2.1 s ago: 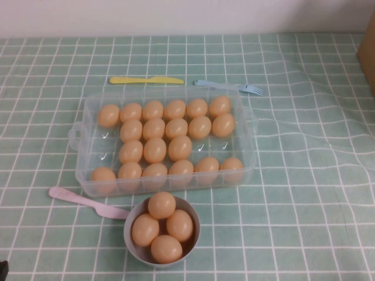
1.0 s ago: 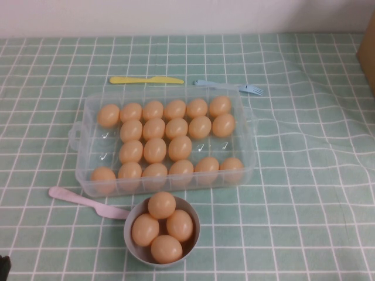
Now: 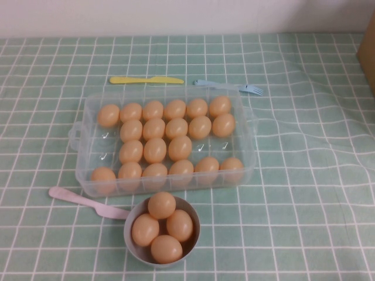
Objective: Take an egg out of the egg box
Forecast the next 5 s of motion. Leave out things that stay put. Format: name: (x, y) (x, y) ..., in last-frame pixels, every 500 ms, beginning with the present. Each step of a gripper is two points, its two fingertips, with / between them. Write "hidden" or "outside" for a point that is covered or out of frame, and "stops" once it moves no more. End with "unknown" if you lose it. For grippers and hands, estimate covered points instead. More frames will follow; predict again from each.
robot's left gripper: outside (39, 176)/(39, 176) (81, 136)/(81, 136) (132, 143)/(132, 143) (115, 140)/(134, 149) (114, 142)/(133, 153) (118, 145)/(137, 155) (120, 146)/(139, 156) (122, 149)/(139, 160) (123, 149)/(138, 158) (123, 145)/(138, 153)

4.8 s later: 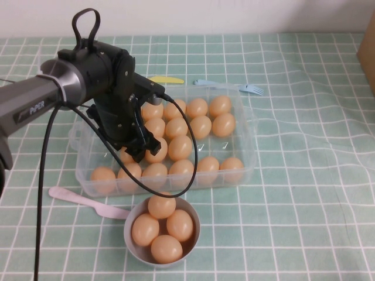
brown egg: (131, 152) (124, 140) hidden hidden hidden hidden hidden hidden hidden hidden (158, 228)
robot's left gripper: (124, 148)/(139, 157) (116, 136)/(132, 145) (118, 107)/(136, 122) (150, 205)/(162, 226) (149, 228)/(160, 249) (158, 226)/(168, 245) (157, 219)/(166, 239) (156, 217)/(165, 237) (154, 219)/(162, 239) (151, 219)/(163, 247) (147, 195)/(161, 225)

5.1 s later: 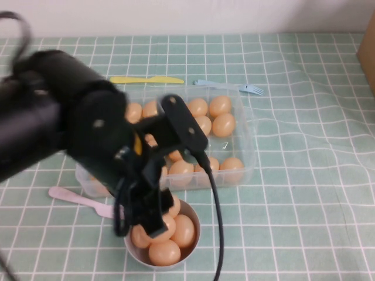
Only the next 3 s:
robot's left gripper: (145, 185)/(158, 210) (109, 184)/(109, 184) (93, 204)/(94, 204) (84, 171)/(84, 171) outside outside outside

